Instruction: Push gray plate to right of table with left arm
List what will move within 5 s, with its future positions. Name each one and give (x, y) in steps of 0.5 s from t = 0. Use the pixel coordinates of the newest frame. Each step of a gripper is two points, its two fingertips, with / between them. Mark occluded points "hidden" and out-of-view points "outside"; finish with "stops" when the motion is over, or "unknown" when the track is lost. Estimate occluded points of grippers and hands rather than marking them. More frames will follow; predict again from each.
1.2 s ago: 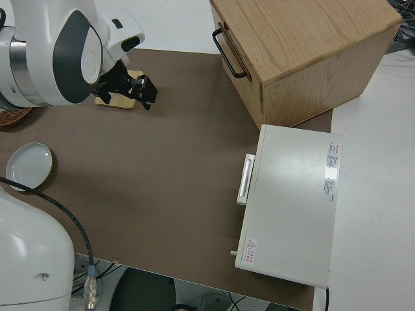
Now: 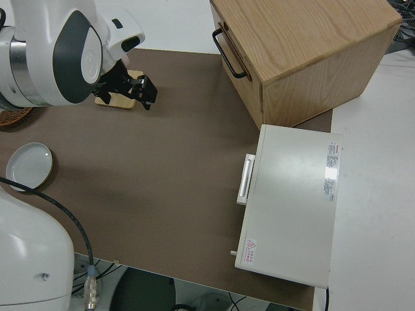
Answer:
gray plate: (29, 167) (29, 167) (29, 167) (29, 167) (29, 167) (29, 167) (29, 167) (32, 169) (35, 169) (45, 170) (63, 174)
left gripper: outside outside outside outside outside (12, 172)/(6, 181) (9, 172)/(8, 176) (12, 171)/(11, 174) (15, 170)/(14, 173) (25, 170)/(24, 173) (42, 172)/(41, 175)

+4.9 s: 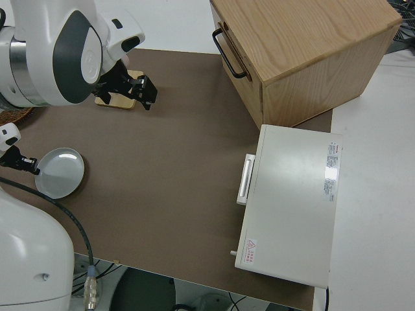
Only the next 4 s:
gray plate: (60, 173) (85, 177) (109, 181) (124, 184) (139, 188) stops
left gripper: (39, 172)/(38, 174) (64, 176)/(62, 179) (87, 181)/(86, 183) (103, 186)/(102, 188) (119, 190)/(118, 193) (100, 177)/(89, 181) (81, 163)/(60, 169) outside outside

